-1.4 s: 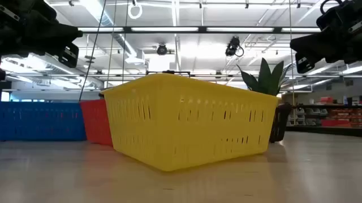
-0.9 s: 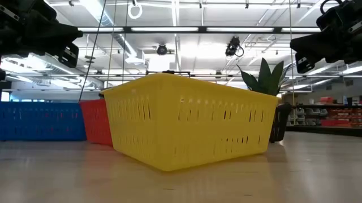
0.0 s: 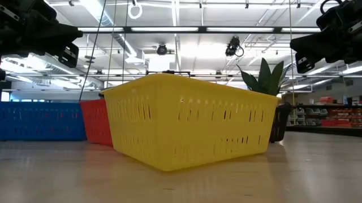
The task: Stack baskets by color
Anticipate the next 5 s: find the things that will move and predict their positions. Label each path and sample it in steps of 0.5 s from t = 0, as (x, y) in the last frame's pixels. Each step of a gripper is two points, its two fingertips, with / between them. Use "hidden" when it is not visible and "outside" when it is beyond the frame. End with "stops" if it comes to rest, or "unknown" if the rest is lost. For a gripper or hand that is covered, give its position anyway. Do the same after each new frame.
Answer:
blue basket: (41, 121) (41, 121) (41, 121) (41, 121) (41, 121) (41, 121) (41, 121) (41, 121) (41, 121) (8, 96) hidden
robot's left gripper: (80, 33)/(77, 31) (80, 33)/(77, 31) (89, 30)/(88, 29) (94, 36)/(93, 34) (98, 30)/(98, 29) (120, 57)/(120, 57) (67, 74)/(62, 74) (34, 105)/(21, 110) (19, 125)/(14, 128) outside outside
robot's right gripper: (292, 42)/(291, 43) (292, 42)/(290, 43) (292, 42)/(290, 43) (292, 42)/(290, 43) (292, 34)/(290, 35) (299, 1)/(297, 3) (299, 17)/(297, 19) (309, 28)/(306, 30) (314, 26)/(311, 28) (321, 22)/(317, 24) (310, 31)/(307, 33)

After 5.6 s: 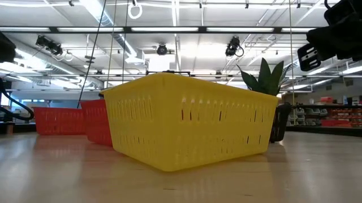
red basket: (116, 122) (116, 122) (116, 122) (116, 122) (116, 122) (101, 119) (62, 109) (24, 99) (26, 93) (28, 96) (23, 103)
robot's left gripper: outside outside outside (96, 61)/(81, 52) (106, 108)/(79, 111) (92, 118)/(91, 118) outside outside outside outside outside

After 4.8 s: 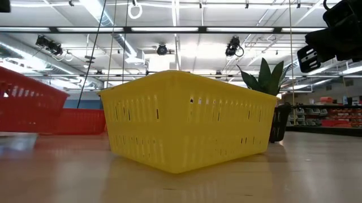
red basket: (26, 102) (19, 105) (25, 120) stops
yellow basket: (186, 121) (186, 121) (186, 121) (186, 121) (186, 121) (186, 121) (186, 121) (186, 121) (175, 110) (161, 96) (161, 96)
black basket: hidden hidden hidden hidden hidden hidden (144, 108) (113, 82) (74, 77) (51, 95) (55, 113)
robot's left gripper: outside outside outside outside (144, 59)/(146, 61) (137, 116)/(133, 120) (139, 114)/(139, 115) (127, 54)/(127, 53) (51, 49)/(49, 47) (19, 81)/(14, 80) (52, 83)/(35, 77)

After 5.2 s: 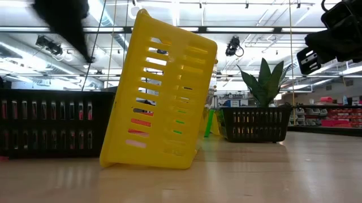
yellow basket: (161, 96) (182, 91) (291, 124) (291, 124) (291, 124) (268, 109) (208, 96) (176, 112) (169, 122) (165, 122) (165, 122)
black basket: (58, 123) (58, 123) (58, 123) (58, 123) (58, 123) (58, 123) (58, 123) (56, 123) (53, 123) stops
robot's left gripper: (94, 61)/(92, 53) (161, 80)/(163, 79) (222, 18)/(223, 15) (277, 17)/outside (285, 84)/(307, 76) (295, 91)/(300, 90) (210, 71)/(211, 71) (180, 108)/(182, 110) (138, 106)/(141, 112) (98, 85)/(94, 88) (64, 66)/(57, 65)
robot's right gripper: (308, 38)/(305, 40) (308, 38)/(305, 40) (308, 38)/(305, 40) (306, 34)/(303, 37) (305, 36)/(303, 39) (327, 36)/(324, 39) (334, 41)/(330, 44) stops

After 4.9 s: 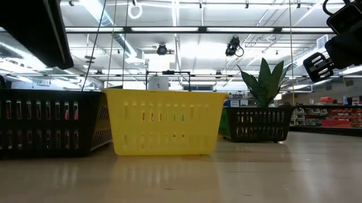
robot's left gripper: (67, 68)/(60, 68) (58, 74)/(44, 76) (51, 73)/(37, 77) outside outside outside outside outside outside outside (111, 74)/(112, 74)

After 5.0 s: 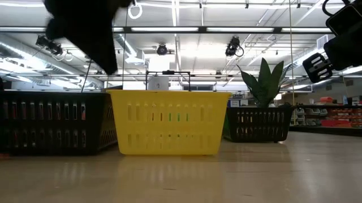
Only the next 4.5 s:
black basket: (55, 123) (53, 123) (49, 123) stops
black basket: (256, 124) (256, 124) (256, 124) (256, 124) (256, 124) (256, 124) (256, 124) (256, 124) (256, 124) (288, 124)
robot's left gripper: (111, 74)/(112, 74) (62, 123)/(62, 123) (25, 119)/(25, 119) (60, 76)/(60, 76) (167, 114)/(168, 114) (146, 110)/(147, 110) (139, 77)/(140, 77) (213, 61)/(215, 60) (215, 101)/(216, 101) (242, 112)/(243, 112)

